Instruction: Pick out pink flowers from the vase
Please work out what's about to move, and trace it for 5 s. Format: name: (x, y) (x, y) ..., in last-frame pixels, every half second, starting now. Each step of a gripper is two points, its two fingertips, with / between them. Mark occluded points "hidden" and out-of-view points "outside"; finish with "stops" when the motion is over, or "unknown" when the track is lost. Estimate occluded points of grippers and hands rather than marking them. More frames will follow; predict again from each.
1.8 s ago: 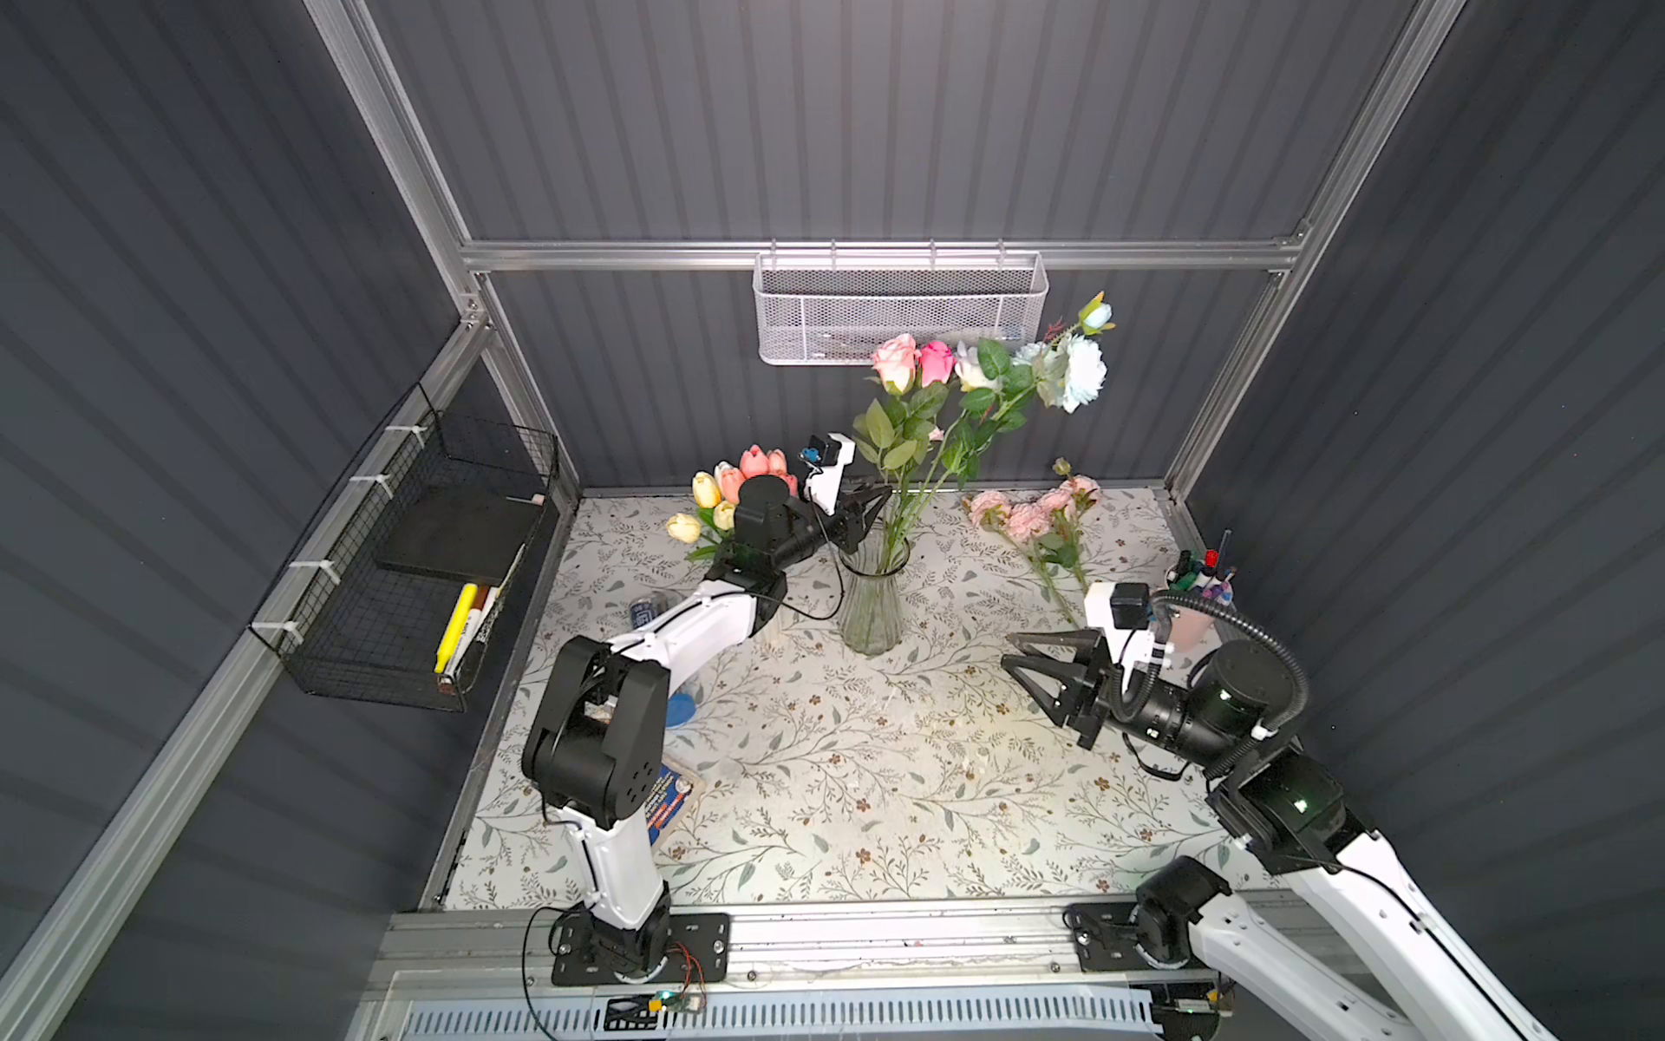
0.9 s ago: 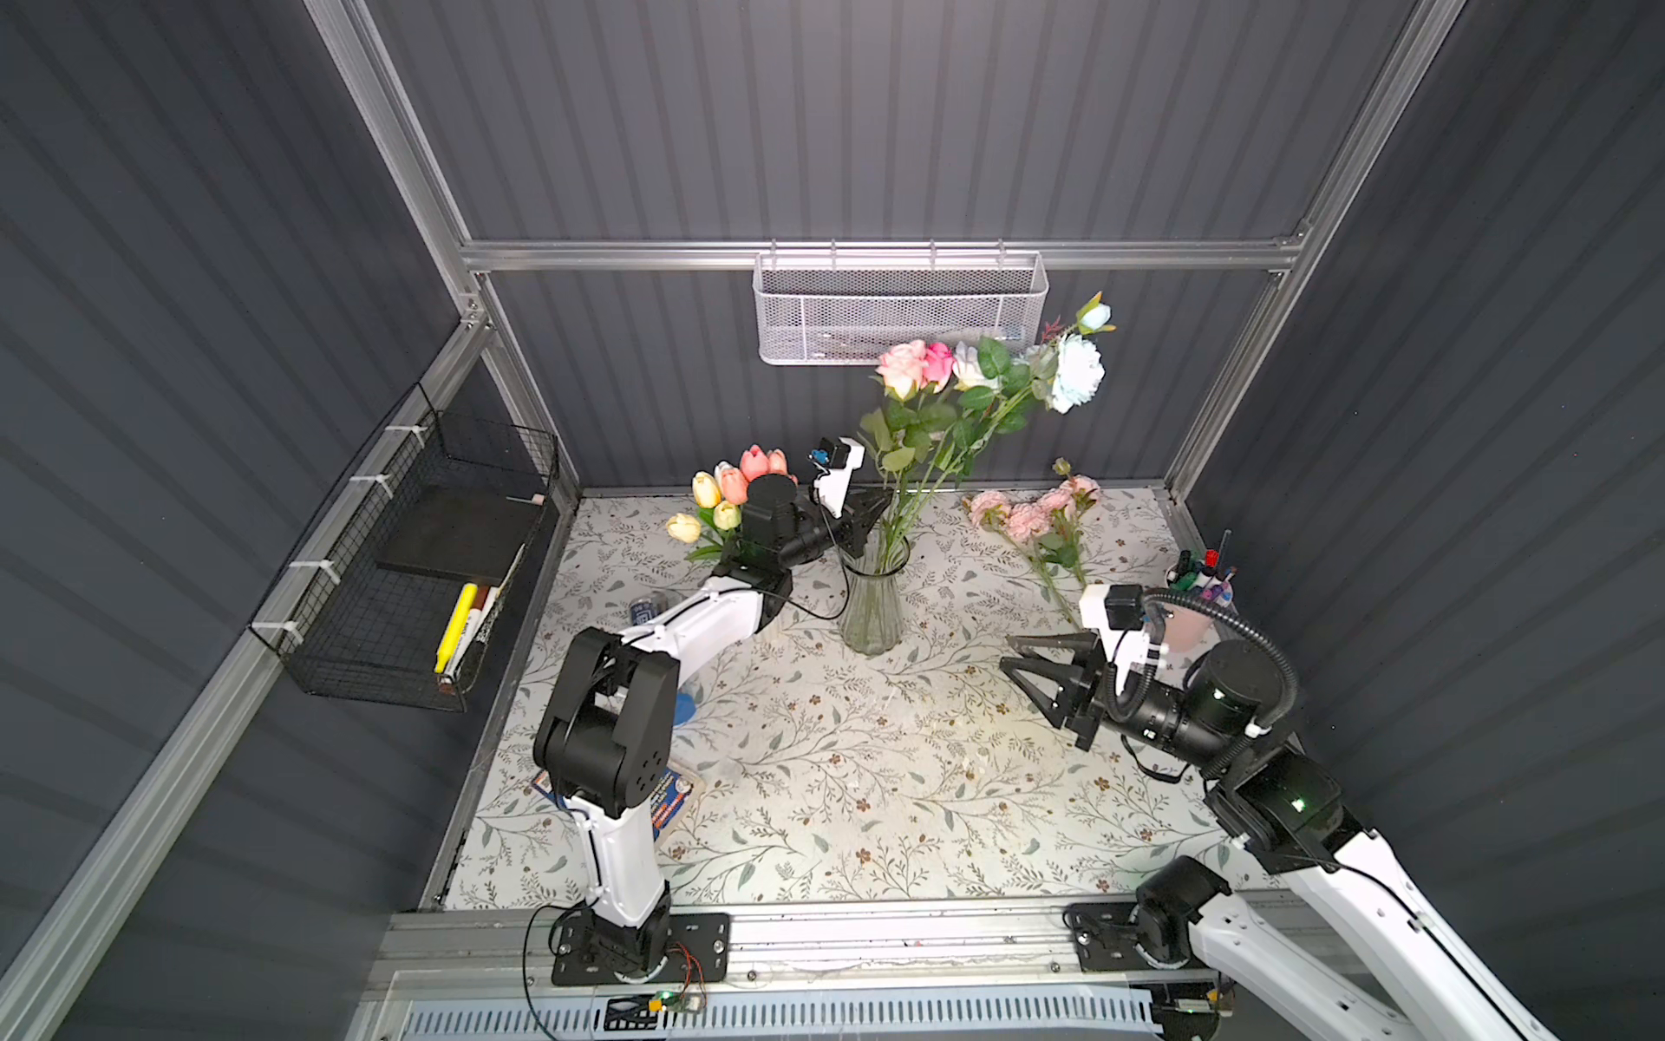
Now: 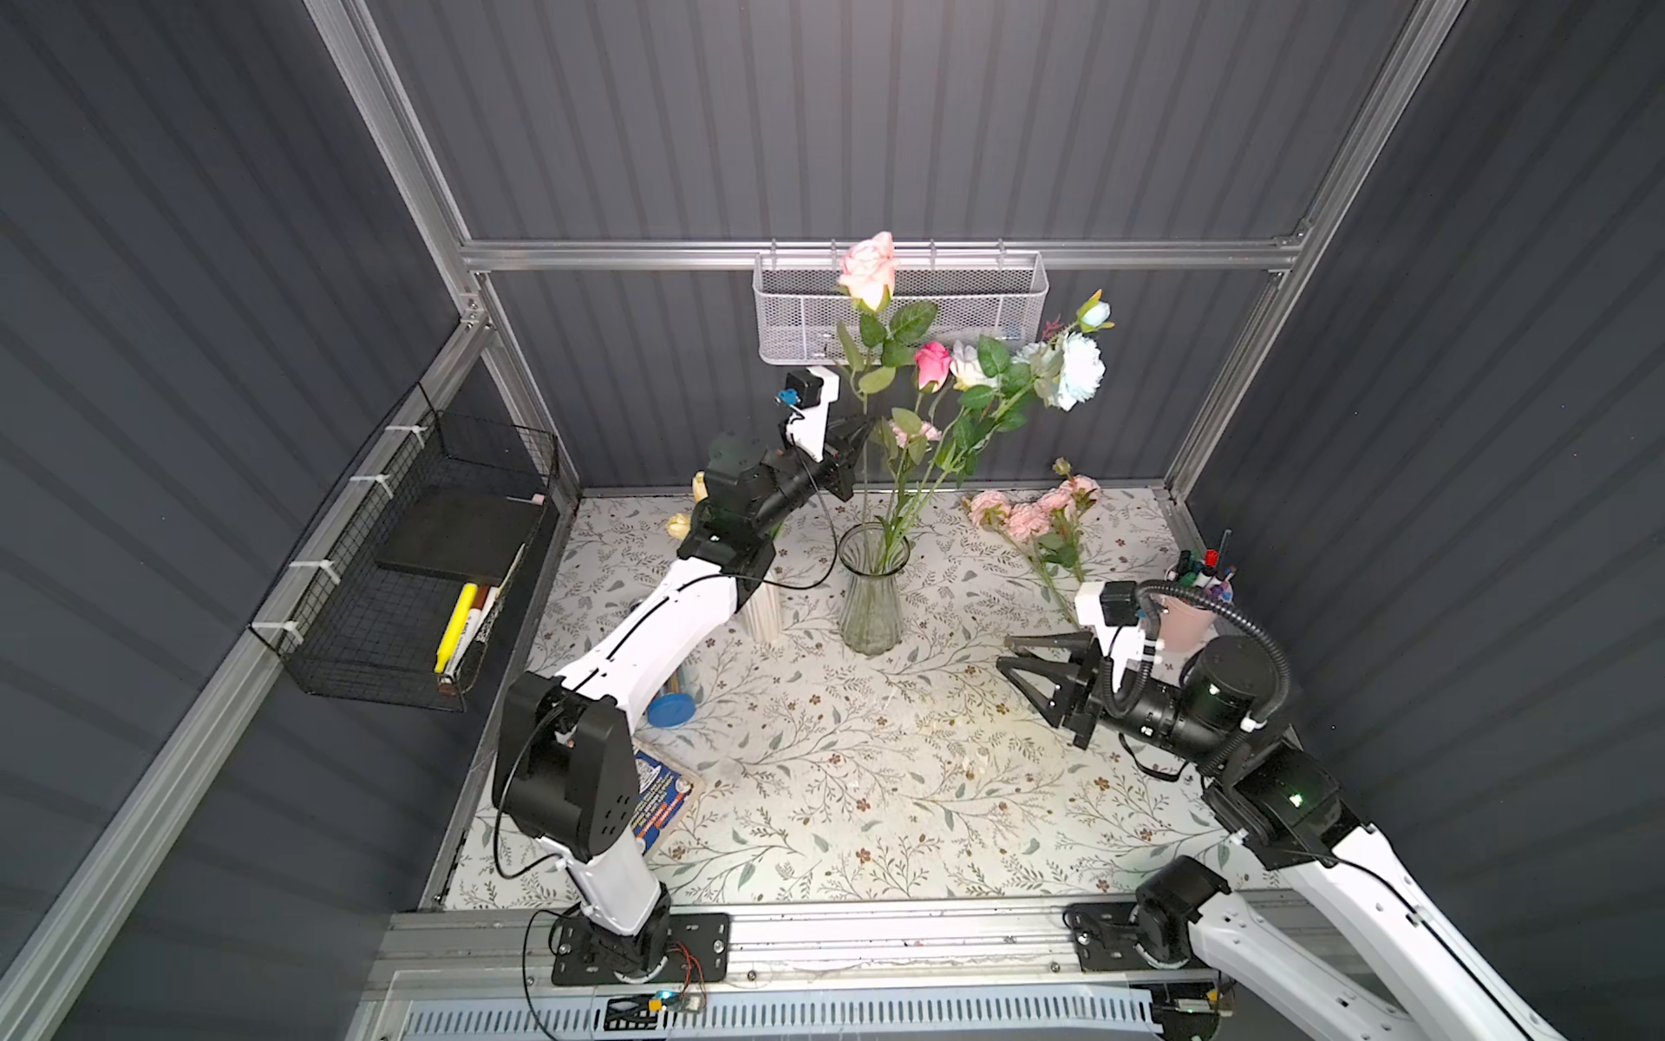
pale pink rose: (874, 385) (822, 291) (760, 297) (892, 484) (879, 489) (903, 473) (1043, 493) (1151, 516) (1049, 550) (1042, 595) (1041, 599)
robot's left gripper: (870, 411)/(872, 412) (828, 344)/(830, 345) (815, 397)/(816, 399) (909, 534)/(909, 537) (909, 535)/(909, 538) (904, 504)/(919, 563) (859, 530)/(900, 593) (832, 564)/(879, 620) (822, 572)/(872, 629) stops
robot's right gripper: (997, 660)/(1007, 642) (1004, 626)/(1016, 610) (962, 603)/(973, 573) (905, 604)/(915, 555) (885, 595)/(892, 559) (880, 577)/(881, 576) (1025, 576)/(1026, 575) (1103, 569)/(1104, 569) (1049, 600)/(1050, 601) (1037, 631)/(1038, 631) (1056, 631)/(1057, 631)

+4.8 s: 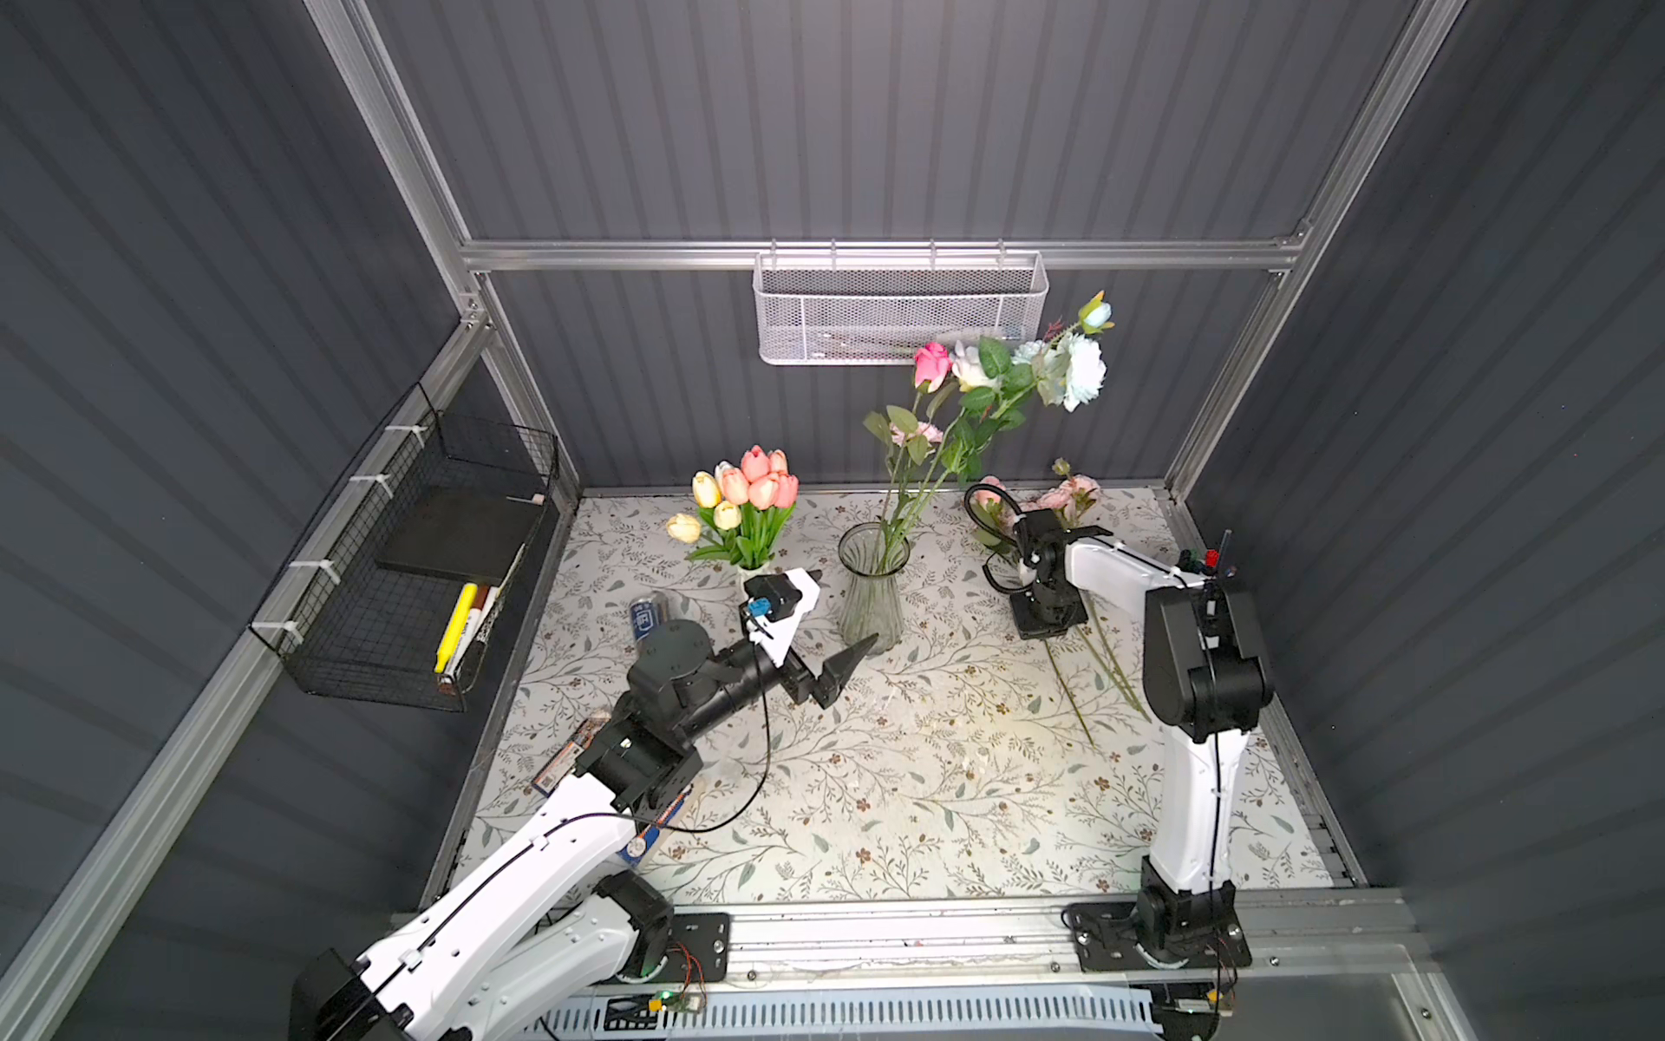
bright pink rose: (903, 476) (903, 476) (903, 476) (903, 476) (903, 476) (903, 476) (903, 476) (900, 465) (895, 440) (852, 341) (824, 337)
robot's left gripper: (823, 575)/(875, 634) (824, 575)/(876, 633) (826, 576)/(877, 633) (857, 521)/(891, 548) (875, 451)/(912, 472) (877, 467)/(908, 483) (891, 482)/(898, 486) (896, 487)/(897, 487) (889, 455)/(891, 456) (859, 386)/(861, 387) (770, 316)/(773, 318)
robot's right gripper: (1041, 635)/(1042, 635) (1049, 629)/(1062, 629) (1045, 588)/(1080, 592) (1029, 583)/(1061, 590) (1033, 607)/(1065, 608) (1031, 614)/(1060, 613) (1029, 615)/(1056, 614) (1027, 616)/(1053, 615) (1022, 619)/(1047, 617) (1013, 617)/(1040, 610) (1004, 575)/(1030, 555)

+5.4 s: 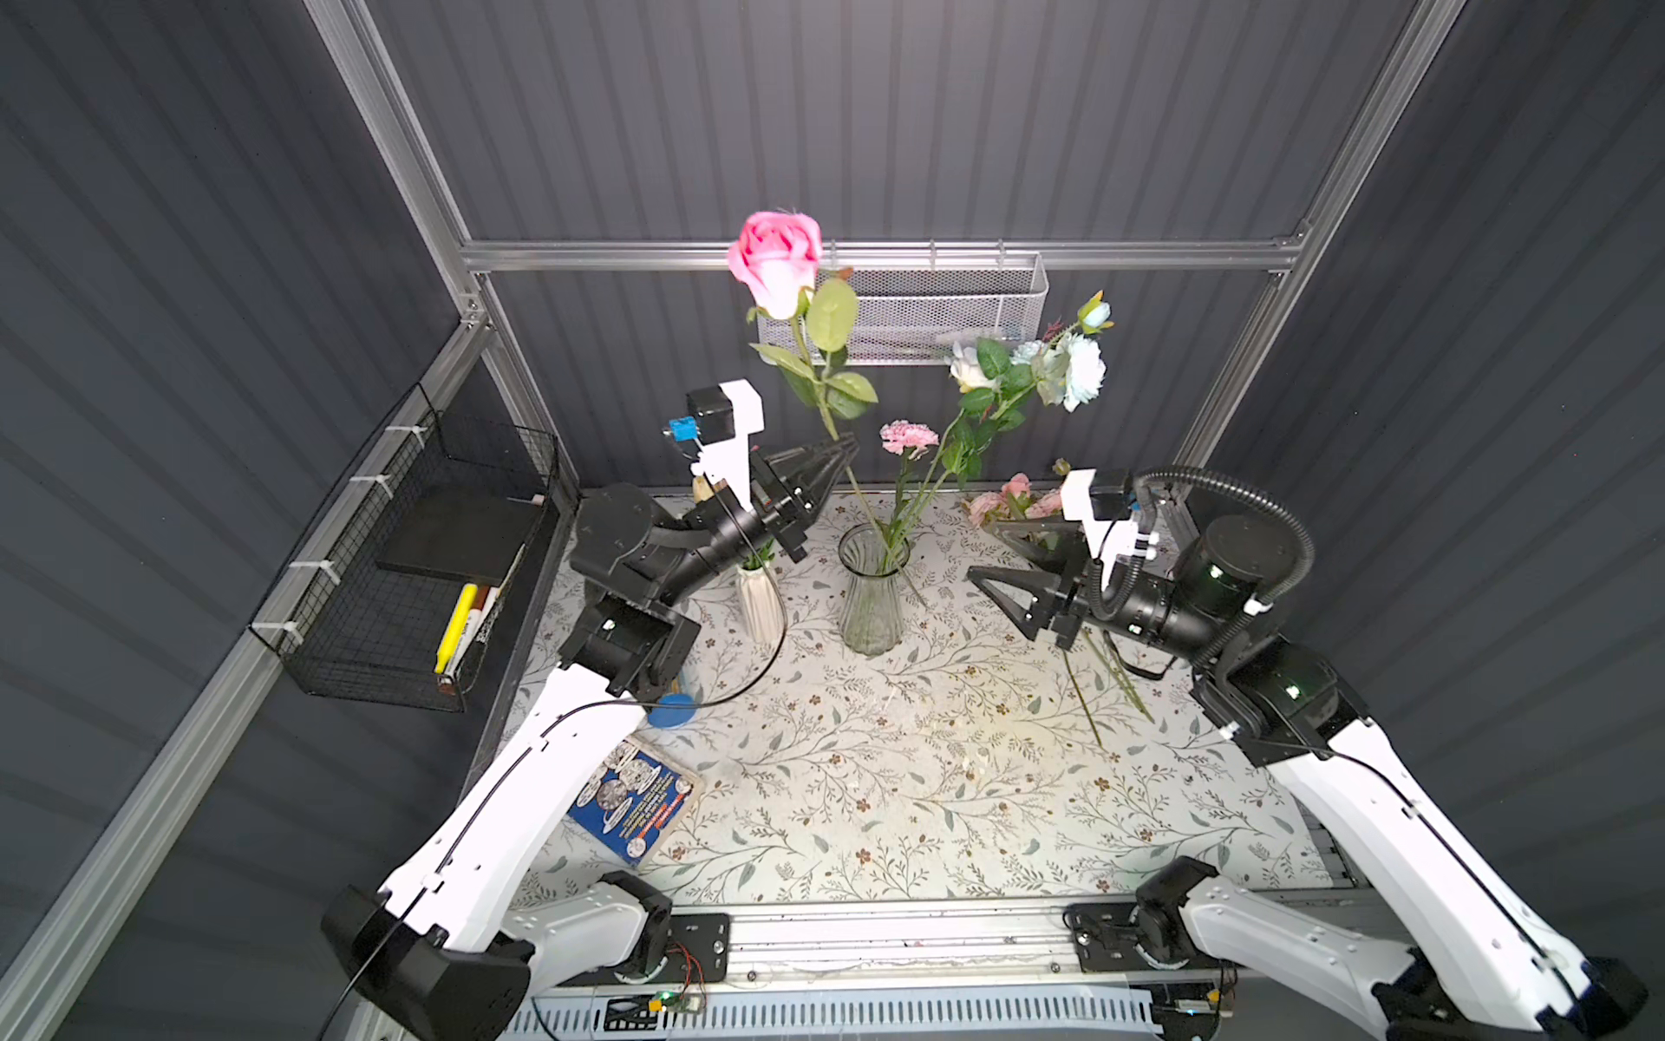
bright pink rose: (832, 411) (895, 450) (908, 468) (914, 478) (917, 481) (922, 475) (1043, 477) (1139, 505) (1104, 550) (1041, 584) (1029, 595)
robot's left gripper: (853, 437)/(854, 439) (917, 495)/(918, 497) (929, 510)/(930, 512) (936, 519)/(937, 521) (935, 522)/(936, 524) (930, 510)/(942, 531) (887, 509)/(931, 575) (814, 556)/(872, 611) (817, 574)/(873, 629) stops
robot's right gripper: (969, 570)/(990, 529) (907, 570)/(927, 529) (899, 561)/(910, 538) (901, 556)/(910, 538) (907, 570)/(917, 549) (911, 564)/(912, 563) (972, 557)/(973, 556) (1112, 540)/(1113, 541) (1071, 564)/(1071, 564) (1033, 592)/(1034, 593) (1019, 609)/(1022, 609)

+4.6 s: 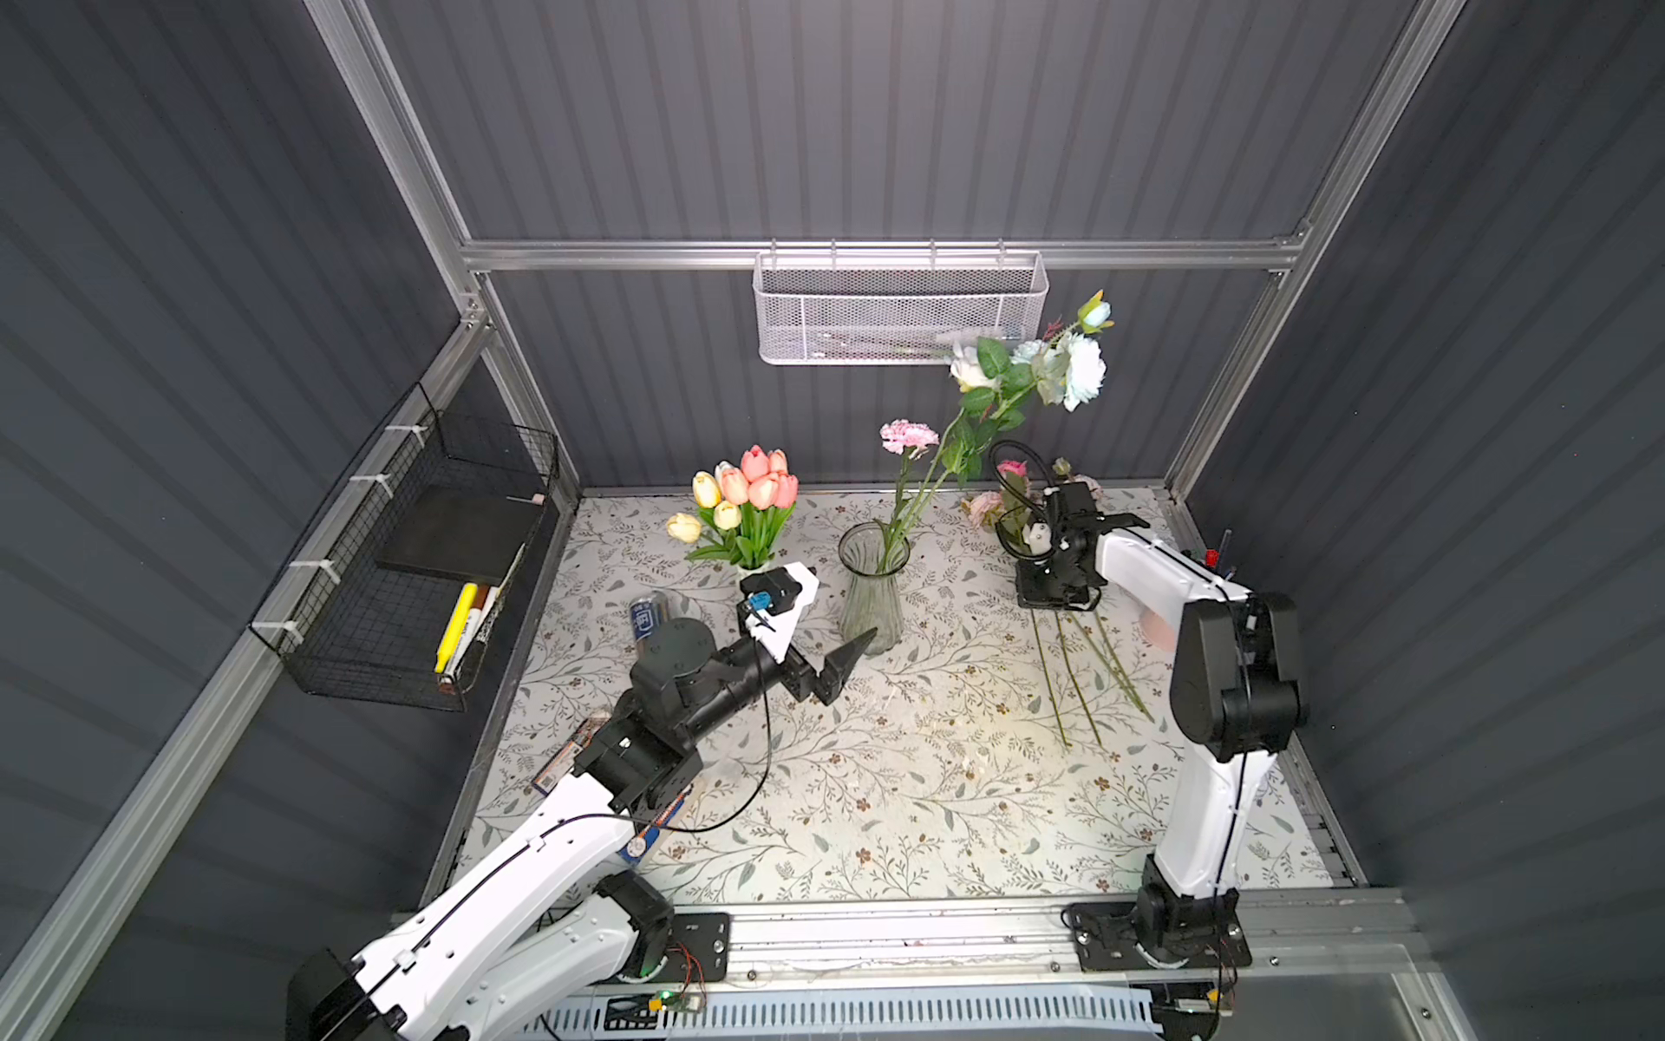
pink carnation: (895, 518) (895, 518) (895, 518) (895, 518) (895, 518) (895, 518) (889, 516) (887, 514) (870, 468) (840, 425) (821, 443)
robot's left gripper: (817, 573)/(873, 628) (817, 573)/(874, 629) (820, 575)/(876, 630) (850, 556)/(898, 602) (870, 466)/(906, 479) (881, 486)/(910, 495) (890, 497)/(902, 501) (895, 502)/(897, 503) (881, 463)/(883, 464) (810, 376)/(813, 378) (820, 432)/(824, 434)
robot's right gripper: (1025, 601)/(1026, 601) (1018, 611)/(1026, 611) (1015, 595)/(1043, 597) (1005, 562)/(1032, 564) (1015, 587)/(1040, 586) (1015, 591)/(1039, 589) (1010, 594)/(1034, 592) (1013, 599)/(1037, 596) (1012, 602)/(1036, 598) (992, 594)/(1013, 582) (891, 606)/(911, 570)

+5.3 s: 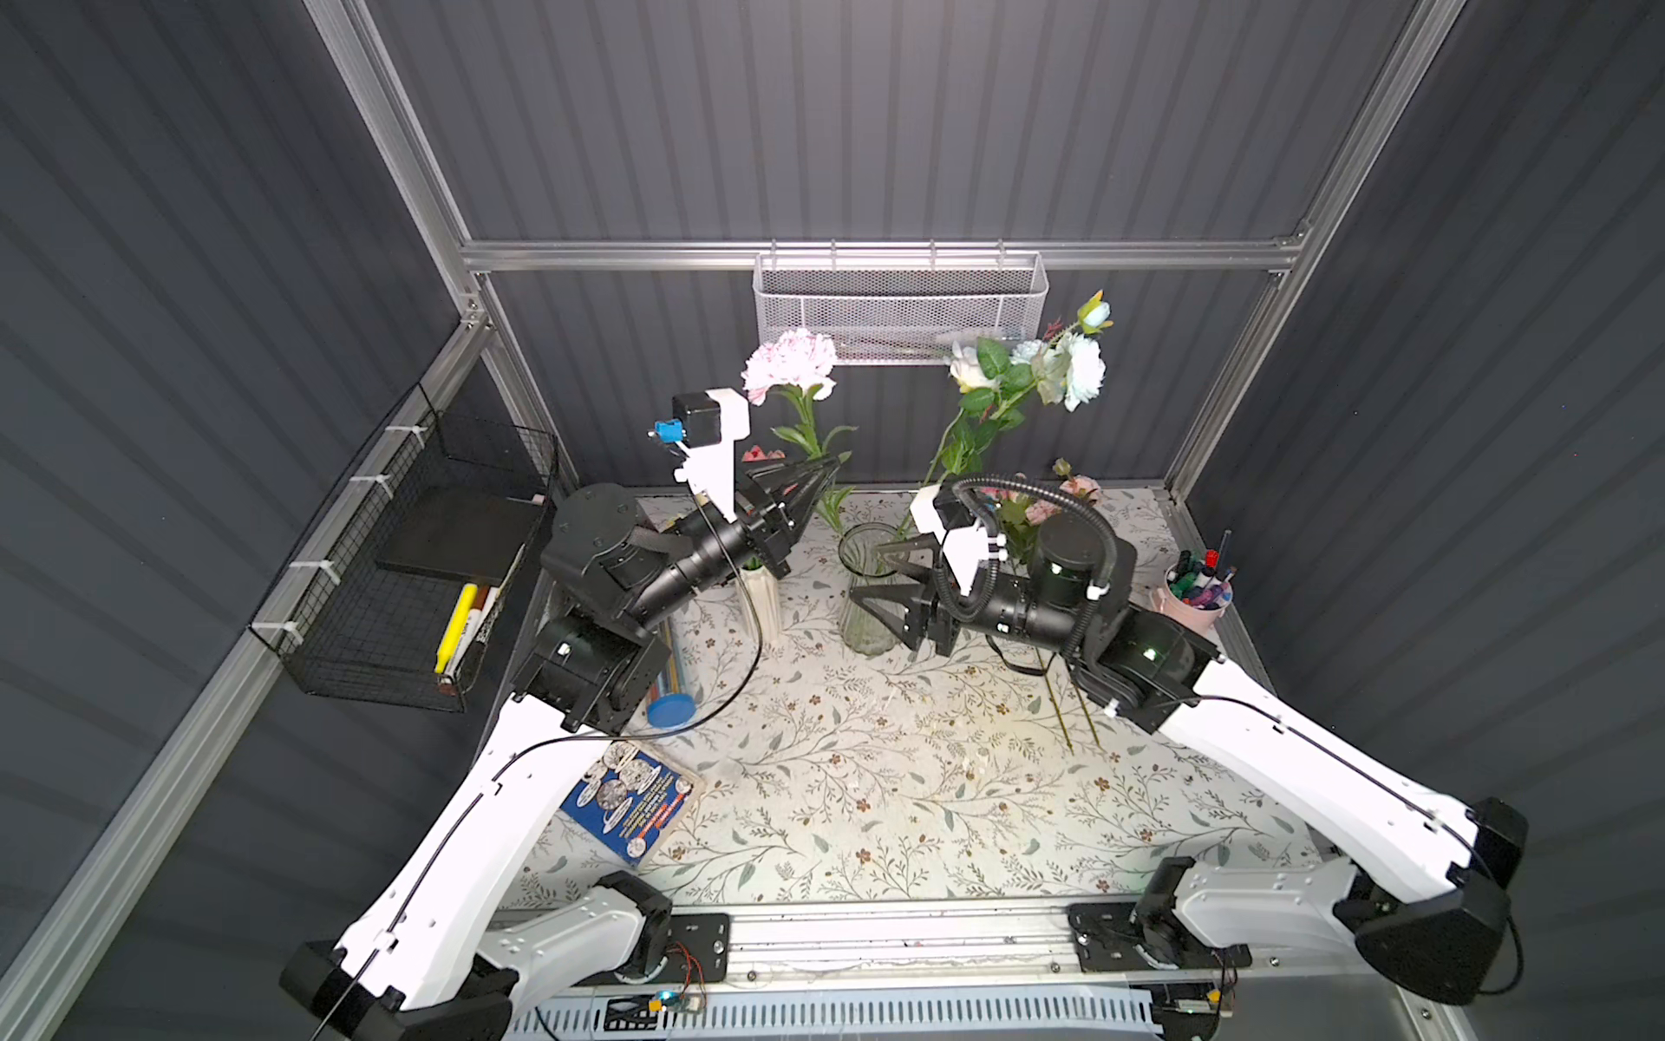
pink carnation: (812, 453) (817, 461) (840, 448) (987, 476) (1104, 496) (1101, 526) (1078, 559) (1069, 579) stops
robot's left gripper: (832, 458)/(835, 460) (837, 465)/(840, 468) (832, 468)/(866, 501) (812, 508)/(859, 546) (800, 582)/(847, 617) (781, 583)/(834, 617) (777, 584)/(832, 619) (771, 582)/(829, 620) (771, 582)/(830, 620) (777, 580)/(841, 623) (746, 582)/(816, 608)
robot's right gripper: (852, 592)/(873, 554) (838, 559)/(847, 544) (852, 550)/(852, 550) (961, 570)/(961, 570) (1078, 560)/(1078, 560) (1099, 582)/(1099, 582) (1079, 580)/(1079, 580) (1071, 598)/(1071, 598) (1068, 609)/(1086, 606) (1085, 565)/(1108, 565) (1048, 576)/(1119, 566)

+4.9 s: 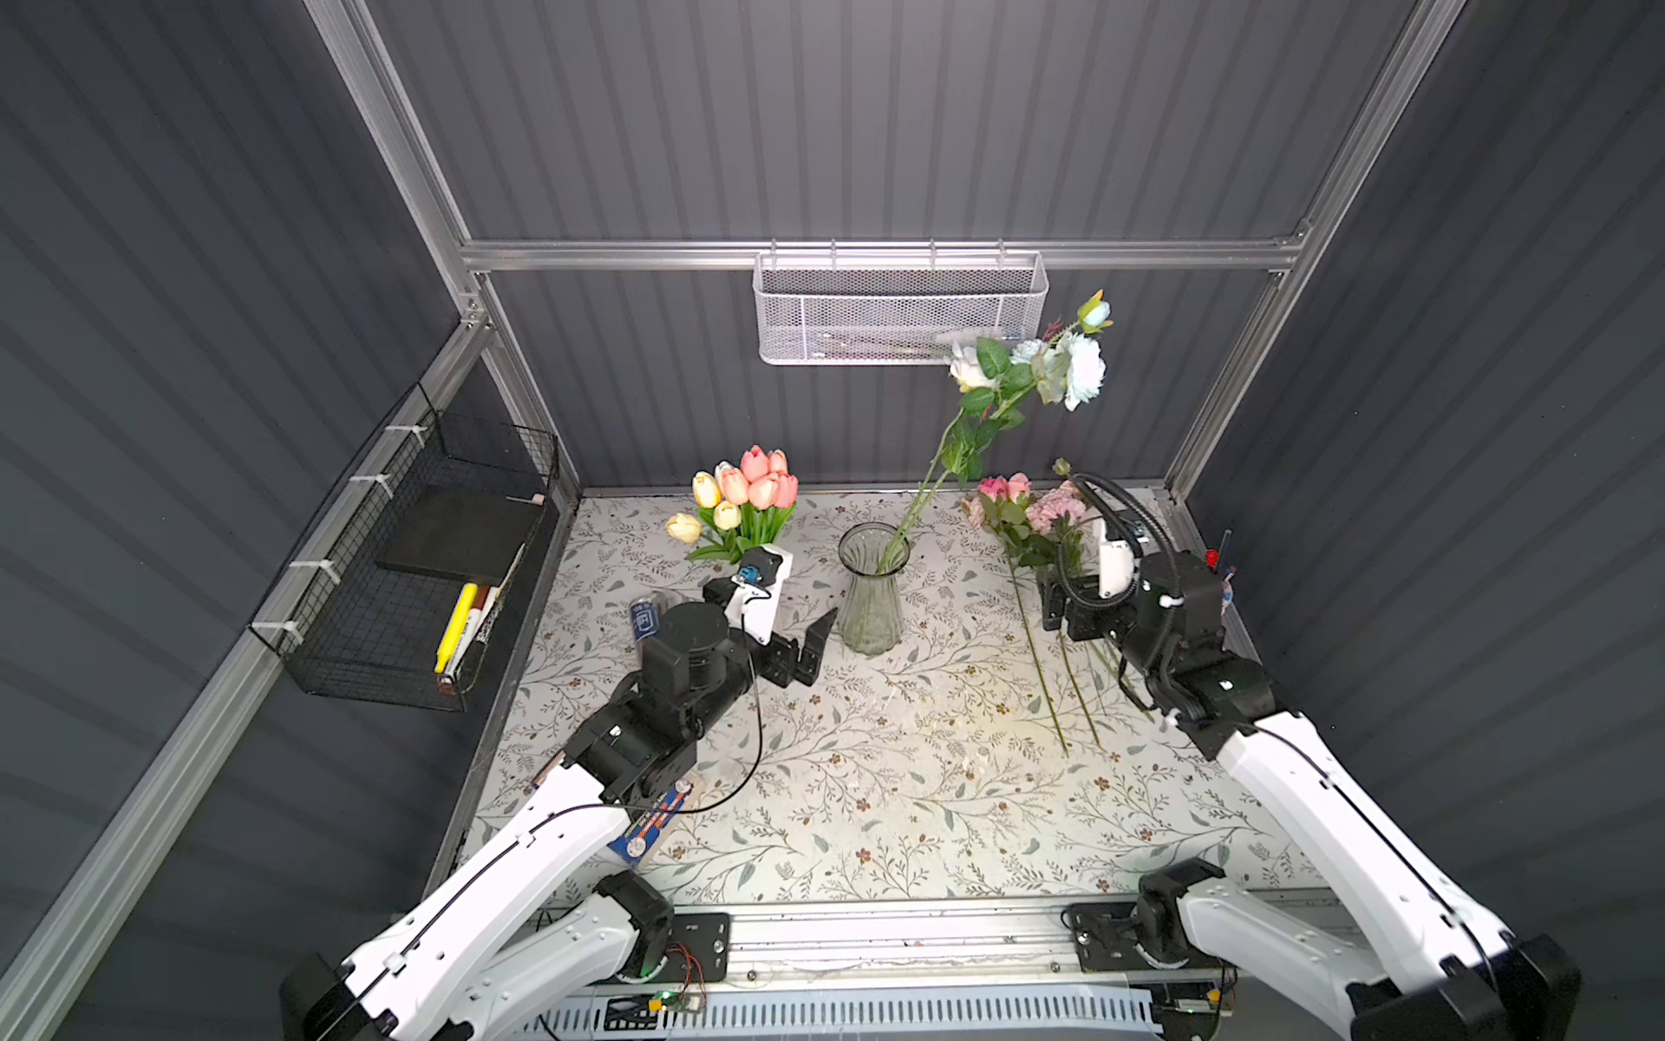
pink tulip: (773, 539) (773, 539) (773, 539) (773, 539) (773, 539) (773, 539) (773, 539) (773, 538) (775, 534) (779, 512) (781, 502)
robot's left gripper: (765, 577)/(833, 610) (715, 608)/(784, 635) (690, 578)/(768, 599) (685, 607)/(762, 632) (682, 643)/(755, 670) (665, 642)/(741, 662) stops
robot's right gripper: (1042, 574)/(1109, 565) (1052, 580)/(1122, 569) (1040, 582)/(1104, 566) (860, 610)/(896, 570) (791, 567)/(813, 548) (777, 528)/(793, 515) (772, 514)/(783, 506) (765, 517)/(774, 510) (768, 517)/(769, 516) (775, 489)/(775, 488) (784, 461)/(784, 460)

